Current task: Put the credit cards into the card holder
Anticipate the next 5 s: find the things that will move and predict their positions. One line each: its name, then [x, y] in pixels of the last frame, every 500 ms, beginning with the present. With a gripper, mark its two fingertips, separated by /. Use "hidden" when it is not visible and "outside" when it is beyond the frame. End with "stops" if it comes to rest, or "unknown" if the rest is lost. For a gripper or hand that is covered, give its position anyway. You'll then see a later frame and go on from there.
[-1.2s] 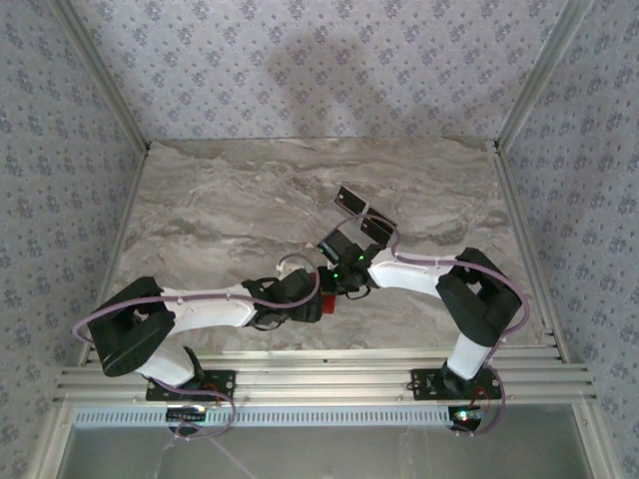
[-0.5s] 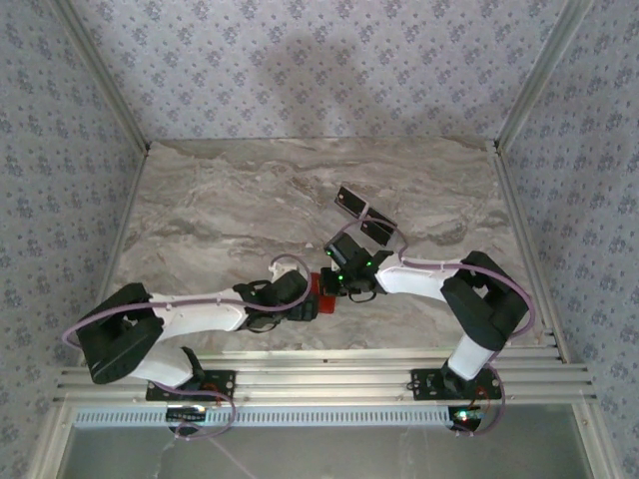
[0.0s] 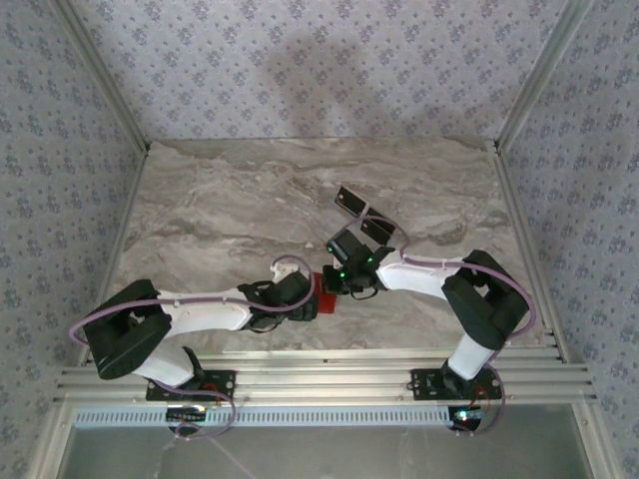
robot's left gripper: [276, 299]/[309, 302] [275, 299]/[309, 302] [275, 299]/[309, 302] [276, 299]/[309, 302] [276, 299]/[309, 302] [275, 299]/[309, 301] [275, 299]/[309, 301] [273, 297]/[308, 299] [218, 233]/[256, 224] [150, 236]/[187, 223] [178, 235]/[213, 230]
robot's right gripper: [325, 287]/[326, 287] [328, 287]/[328, 287] [323, 290]/[324, 290] [324, 290]/[325, 290] [324, 291]/[325, 291] [324, 291]/[325, 291] [323, 287]/[323, 288] [308, 249]/[325, 251] [379, 198]/[411, 208] [463, 213]/[497, 233] [436, 235]/[470, 242]

